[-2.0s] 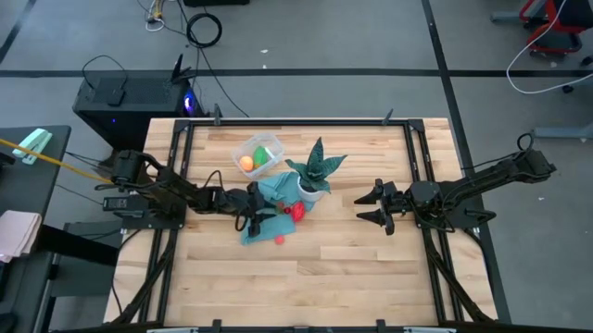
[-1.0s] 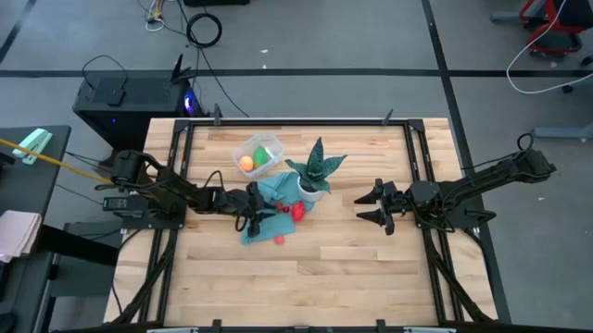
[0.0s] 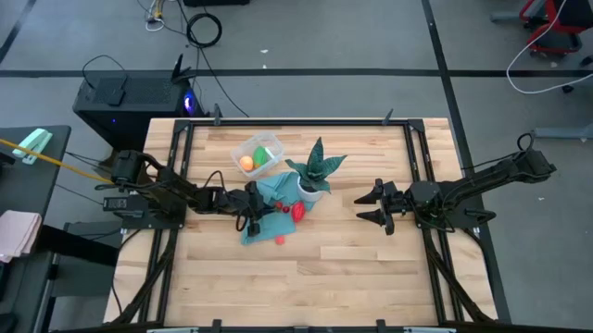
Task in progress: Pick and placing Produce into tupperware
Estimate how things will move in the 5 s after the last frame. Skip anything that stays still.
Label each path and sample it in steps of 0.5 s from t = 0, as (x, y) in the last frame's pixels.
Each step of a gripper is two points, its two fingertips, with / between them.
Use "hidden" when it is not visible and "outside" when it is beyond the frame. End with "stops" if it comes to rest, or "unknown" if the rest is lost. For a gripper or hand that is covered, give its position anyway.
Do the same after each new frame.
toy strawberry: (278, 205) (278, 206) (278, 204) (278, 201) (276, 193) (268, 167) (262, 146) (254, 138) (252, 141) (252, 145) (252, 151)
robot's left gripper: (274, 209)/(274, 211) (274, 209)/(274, 212) (274, 210)/(274, 210) (276, 208)/(276, 209) (272, 196)/(272, 196) (264, 169)/(264, 170) (259, 148)/(259, 149) (250, 141)/(251, 142) stops

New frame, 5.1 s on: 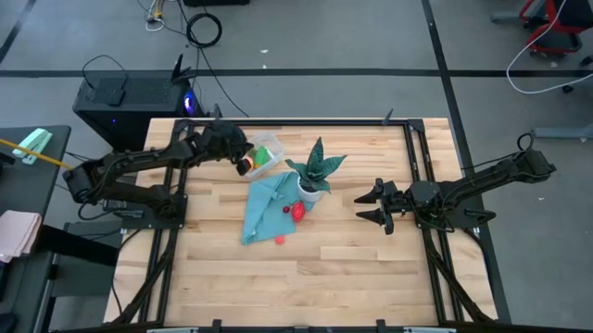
robot's left gripper: (254, 146)/(254, 147) (271, 144)/(272, 145) (275, 171)/(275, 175) (274, 198)/(274, 204) (272, 207)/(271, 213) (278, 221)/(277, 227) (280, 223)/(279, 229) (280, 223)/(279, 229) (280, 223)/(279, 230) (278, 227)/(277, 234) (278, 227)/(275, 241)

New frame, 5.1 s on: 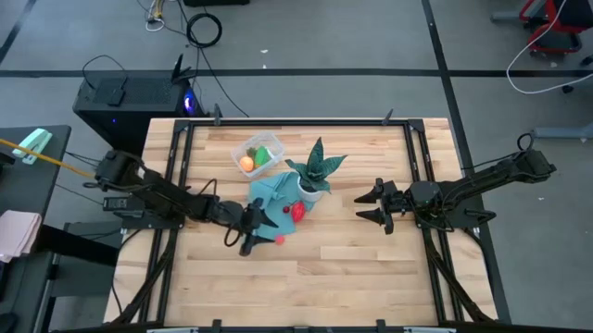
robot's left gripper: (278, 227)/(275, 241) (282, 230)/(279, 245) (281, 229)/(278, 246) (281, 229)/(278, 246) (280, 231)/(277, 247) (284, 232)/(281, 248) (284, 232)/(281, 248) (283, 233)/(281, 247) (283, 234)/(282, 244) (285, 237)/(283, 246) (287, 230)/(284, 240)

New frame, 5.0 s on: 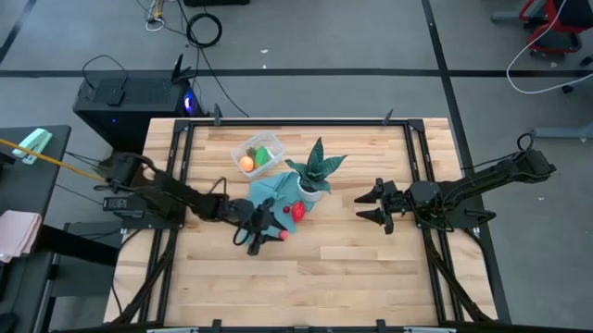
pink raspberry: (284, 235) (277, 205) (271, 181) (267, 165) (264, 150) (263, 142) (267, 145) (272, 154) stops
robot's left gripper: (287, 230)/(284, 240) (278, 198)/(277, 207) (274, 174)/(274, 183) (270, 140)/(273, 149) (259, 131)/(262, 139) (264, 140)/(267, 148) (267, 142)/(270, 150) (269, 143)/(272, 152) (273, 138)/(275, 147) (277, 161)/(276, 171) (281, 197)/(277, 208)

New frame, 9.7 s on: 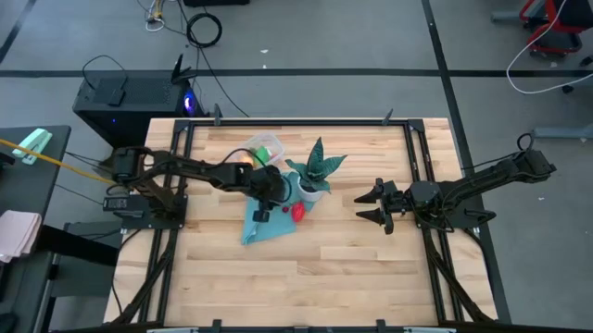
robot's left gripper: (281, 198)/(280, 205) (281, 199)/(279, 207) (286, 203)/(284, 214) (287, 203)/(285, 213) (288, 204)/(286, 214) (288, 204)/(286, 214) (288, 206)/(286, 215) (288, 207)/(286, 214) (288, 207)/(286, 213) (287, 207)/(286, 213) (285, 203)/(284, 208)

